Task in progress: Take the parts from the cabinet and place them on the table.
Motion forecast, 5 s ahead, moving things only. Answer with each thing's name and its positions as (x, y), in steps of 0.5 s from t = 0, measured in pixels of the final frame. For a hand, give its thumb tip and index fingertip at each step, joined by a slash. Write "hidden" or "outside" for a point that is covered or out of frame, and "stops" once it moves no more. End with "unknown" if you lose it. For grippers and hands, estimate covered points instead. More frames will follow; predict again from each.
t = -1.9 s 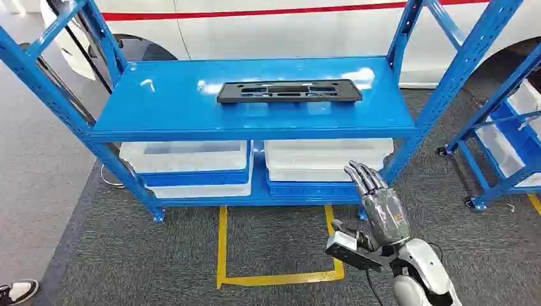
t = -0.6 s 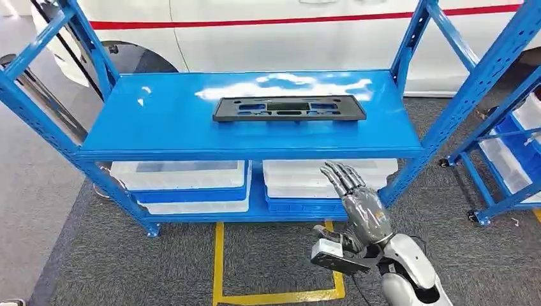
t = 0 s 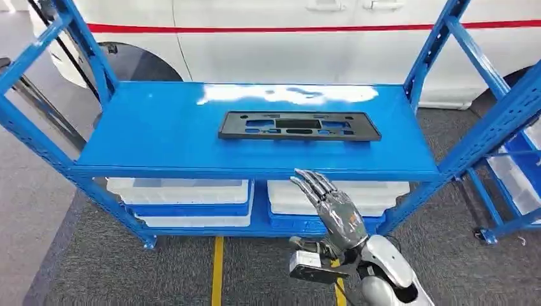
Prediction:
black license plate holder: (299, 125) (291, 145) (299, 164) (288, 187) (300, 206) (296, 206) (295, 207) (297, 210) (304, 215) (315, 221) (317, 229)
right robot hand: (291, 240)/(291, 178) (289, 242)/(288, 178) (295, 218)/(298, 156) (299, 216)/(308, 157) (308, 238)/(298, 182) (309, 237)/(294, 188) (309, 236)/(295, 199) (308, 235)/(300, 212) (314, 231)/(306, 209) (323, 223)/(316, 200) (326, 220)/(321, 201)

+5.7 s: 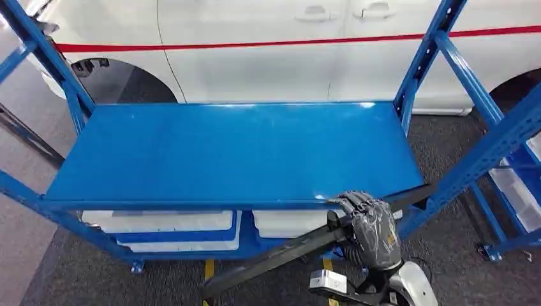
black license plate holder: (321, 239) (325, 244) (327, 247) (327, 245) (328, 240) (327, 238) (326, 236) (324, 236) (322, 235) (312, 236) (289, 239)
right robot hand: (330, 215)/(328, 201) (331, 218)/(326, 204) (331, 219)/(325, 205) (329, 218)/(324, 203) (327, 214)/(321, 201) (327, 211)/(321, 197) (327, 207)/(320, 194) (327, 206)/(320, 191) (328, 205)/(320, 189) (316, 207)/(308, 191) (286, 214)/(276, 198)

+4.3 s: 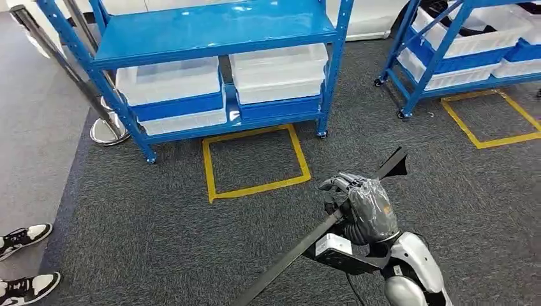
black license plate holder: (321, 235) (298, 238) (275, 241) (298, 249) (321, 253) (329, 246) (339, 234) (355, 208) (391, 175) (422, 163) (438, 161)
right robot hand: (328, 205)/(320, 188) (298, 211)/(288, 195) (268, 218)/(257, 203) (301, 219)/(292, 207) (330, 219)/(322, 207) (334, 214)/(326, 202) (343, 204)/(338, 192) (360, 182)/(356, 169) (396, 149)/(393, 136) (424, 135)/(421, 121) (442, 134)/(437, 120)

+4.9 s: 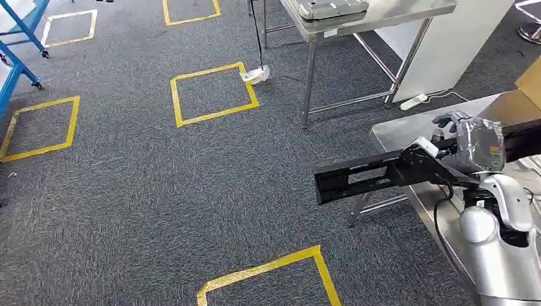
black license plate holder: (435, 161) (449, 158) (459, 146) (461, 149) (455, 157) (447, 166) (440, 176) (427, 172) (415, 166) (404, 168) (404, 168)
right robot hand: (437, 134)/(433, 121) (460, 130)/(456, 117) (479, 122)/(476, 108) (484, 121)/(481, 106) (474, 127)/(473, 112) (460, 135)/(463, 118) (449, 142)/(459, 118) (447, 143)/(462, 112) (446, 142)/(461, 110) (445, 140)/(461, 108) (423, 135)/(429, 94)

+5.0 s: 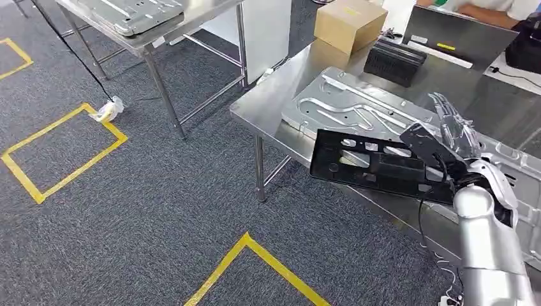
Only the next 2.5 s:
black license plate holder: (404, 168) (396, 167) (412, 175) (439, 191) (469, 211) (504, 239)
right robot hand: (423, 135)/(429, 94) (355, 170)/(348, 107) (296, 261)/(272, 180) (280, 303)/(260, 245) outside outside

